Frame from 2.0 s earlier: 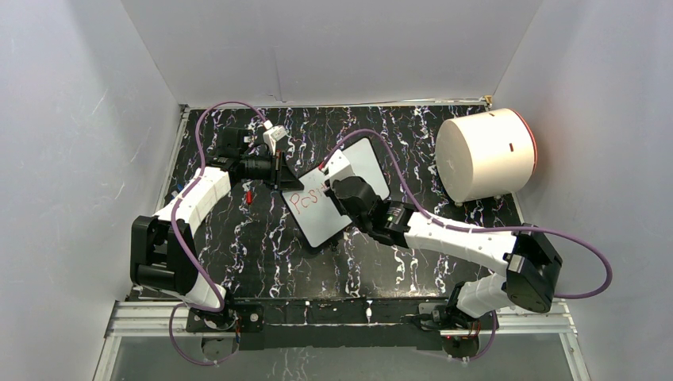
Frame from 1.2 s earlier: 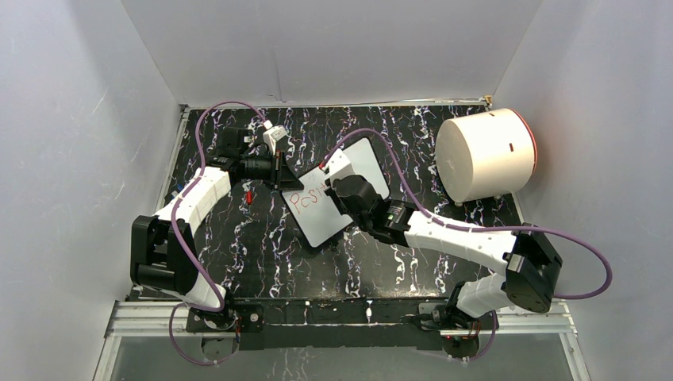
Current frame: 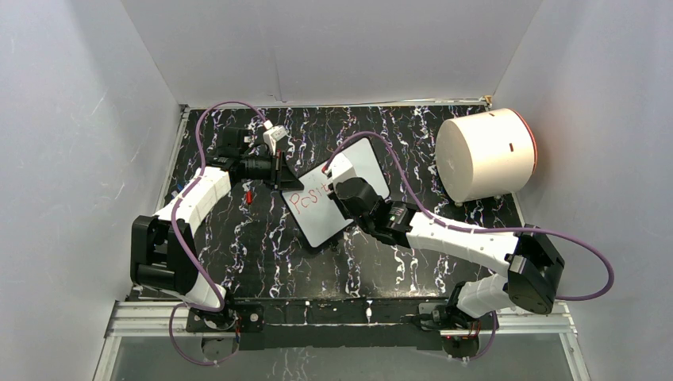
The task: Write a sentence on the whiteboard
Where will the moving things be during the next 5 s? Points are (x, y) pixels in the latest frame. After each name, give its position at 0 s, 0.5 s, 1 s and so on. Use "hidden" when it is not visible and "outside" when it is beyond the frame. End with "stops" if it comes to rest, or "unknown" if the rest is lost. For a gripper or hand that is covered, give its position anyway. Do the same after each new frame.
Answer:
red marker: (330, 186) (334, 187) (340, 182) (340, 180) (337, 180) (336, 180) (337, 180) (338, 182) (338, 182) stops

